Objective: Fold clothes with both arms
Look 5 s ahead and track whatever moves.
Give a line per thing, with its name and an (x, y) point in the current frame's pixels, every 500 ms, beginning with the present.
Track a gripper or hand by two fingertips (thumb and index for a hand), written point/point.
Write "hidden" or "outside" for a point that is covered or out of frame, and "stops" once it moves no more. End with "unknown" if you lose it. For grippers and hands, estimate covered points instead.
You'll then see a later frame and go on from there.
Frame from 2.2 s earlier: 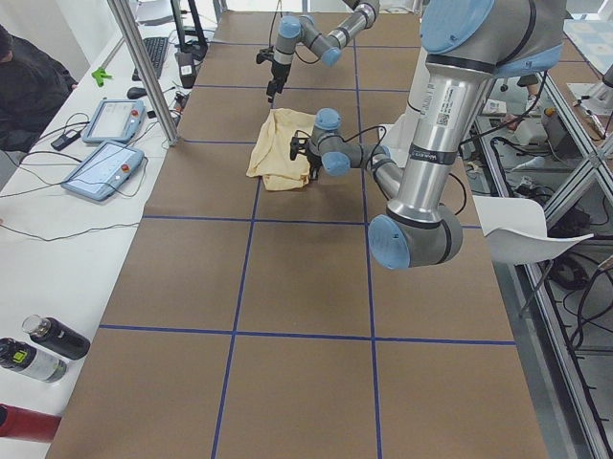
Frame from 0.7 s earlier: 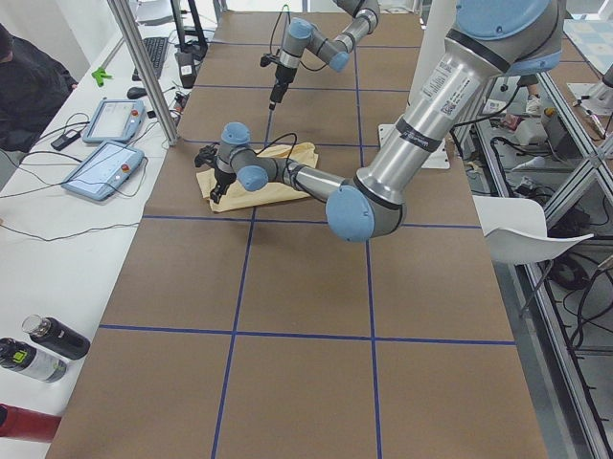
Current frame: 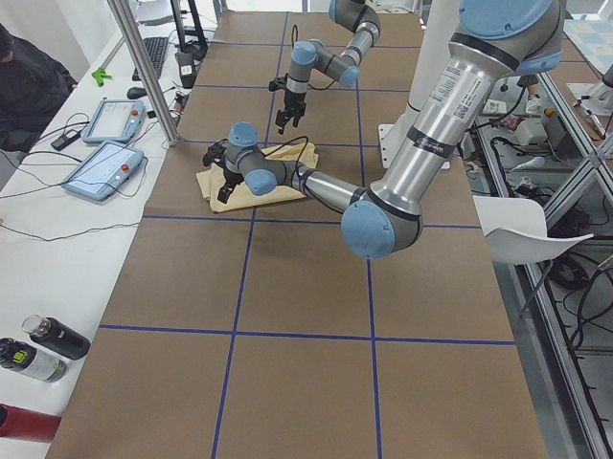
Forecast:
pale yellow garment: (259, 178) (259, 178) (259, 178) (259, 178) (259, 177) (260, 177) (269, 172) (280, 165) (289, 160) stops
person's hand: outside outside (58, 81)/(63, 86) (91, 73)/(105, 69) (92, 74)/(106, 70) (92, 74)/(106, 71) (91, 72)/(104, 70) (91, 71)/(103, 69) stops
robot's left gripper: (224, 202)/(237, 185) (226, 202)/(238, 185) (226, 202)/(239, 185) (227, 204)/(240, 186) (227, 203)/(240, 186) (228, 201)/(240, 184) (248, 189)/(258, 169) (306, 177)/(310, 156) (344, 173)/(341, 153) (347, 171)/(344, 162) (348, 172)/(345, 164)
robot's right gripper: (282, 133)/(295, 126) (293, 150)/(306, 144) (300, 155)/(312, 150) (303, 156)/(313, 150) (308, 155)/(311, 154) (309, 155)/(310, 154) (311, 143)/(313, 142) (325, 132)/(326, 132) (331, 129)/(332, 129) stops

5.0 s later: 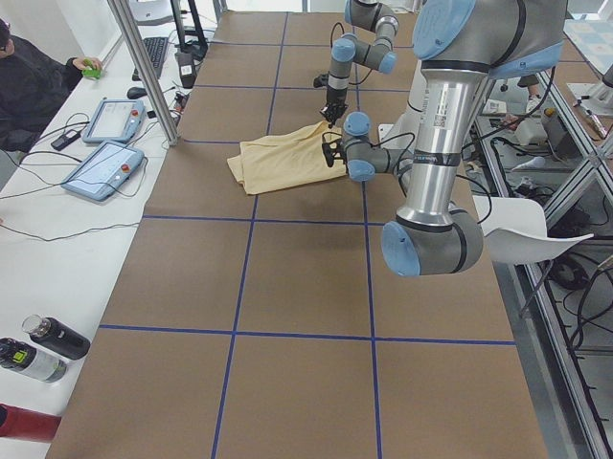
pale yellow garment: (290, 159) (290, 159) (290, 159) (290, 159) (293, 157) (300, 152) (305, 150) (307, 150) (299, 151) (295, 152) (292, 152)
robot's left gripper: (348, 173)/(345, 164) (350, 174)/(348, 165) (350, 175)/(347, 165) (348, 176)/(345, 167) (345, 170)/(345, 168) (350, 156)/(350, 156) (362, 134)/(362, 133) (338, 135)/(338, 134) (302, 147)/(302, 146) (281, 158)/(281, 157) (276, 165)/(276, 162)
robot's right gripper: (331, 129)/(332, 128) (331, 129)/(332, 128) (331, 129)/(332, 128) (331, 129)/(332, 128) (331, 129)/(332, 128) (346, 120)/(347, 119) (359, 107)/(360, 107) (338, 109)/(339, 109) (306, 117)/(307, 116) (283, 122)/(284, 122) (272, 121)/(279, 118)

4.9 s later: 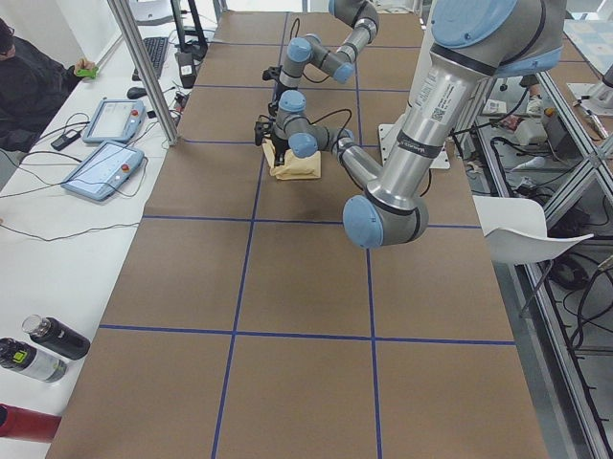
robot's left gripper: (277, 165)/(277, 164) (274, 162)/(276, 150) (266, 182)/(277, 163) (238, 220)/(258, 202) (240, 274)/(263, 252) (270, 318)/(287, 289) (289, 329)/(302, 297) (298, 332)/(309, 299) stops
robot's right gripper: (275, 122)/(279, 121) (265, 111)/(278, 105) (277, 88)/(287, 80) (294, 50)/(297, 41) (308, 23)/(306, 15) (316, 15)/(315, 8) stops

